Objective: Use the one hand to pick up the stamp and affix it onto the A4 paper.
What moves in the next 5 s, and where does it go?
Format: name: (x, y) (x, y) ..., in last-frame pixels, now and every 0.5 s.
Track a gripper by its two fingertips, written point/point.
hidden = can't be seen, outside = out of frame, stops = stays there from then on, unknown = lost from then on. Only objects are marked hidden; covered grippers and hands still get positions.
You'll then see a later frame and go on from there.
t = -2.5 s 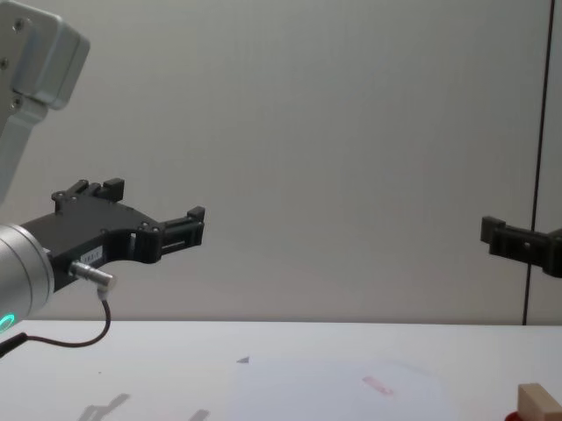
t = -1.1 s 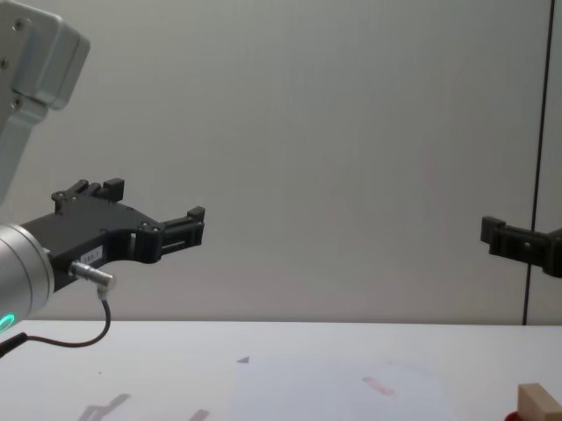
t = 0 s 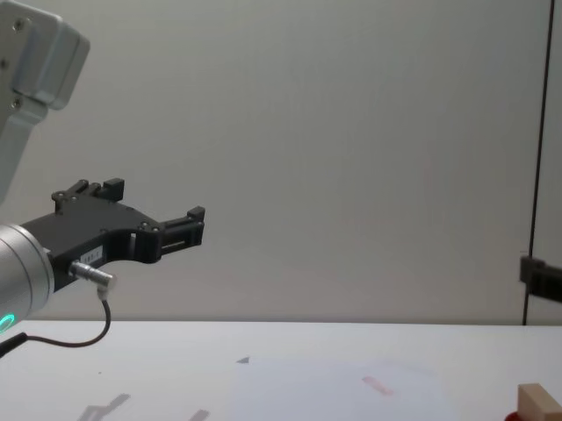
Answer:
wooden stamp: (540, 409) (540, 409) (540, 409) (540, 409) (540, 409) (540, 409) (536, 410) (533, 410) (535, 404) (534, 366) (492, 348)
robot's right gripper: (523, 273)/outside (521, 317)/outside (501, 351)/outside (491, 382)/outside (487, 405)/outside outside outside/(547, 416) outside outside/(533, 418) (519, 380)/(537, 376) (472, 355)/(489, 351)

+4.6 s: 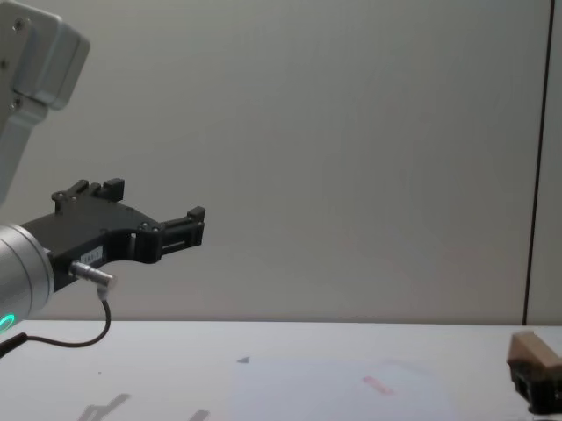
wooden stamp: (534, 357) (482, 346) (418, 372) (391, 404) (379, 417) (377, 419) (377, 419) (361, 358) (350, 295) (348, 273) (348, 267)
robot's right gripper: (513, 370)/(532, 367) (458, 357)/(475, 352) (394, 392)/(410, 385) outside/(390, 418) outside outside outside (343, 377)/(359, 371) (331, 310)/(347, 305) (329, 290)/(346, 285) (329, 284)/(345, 279)

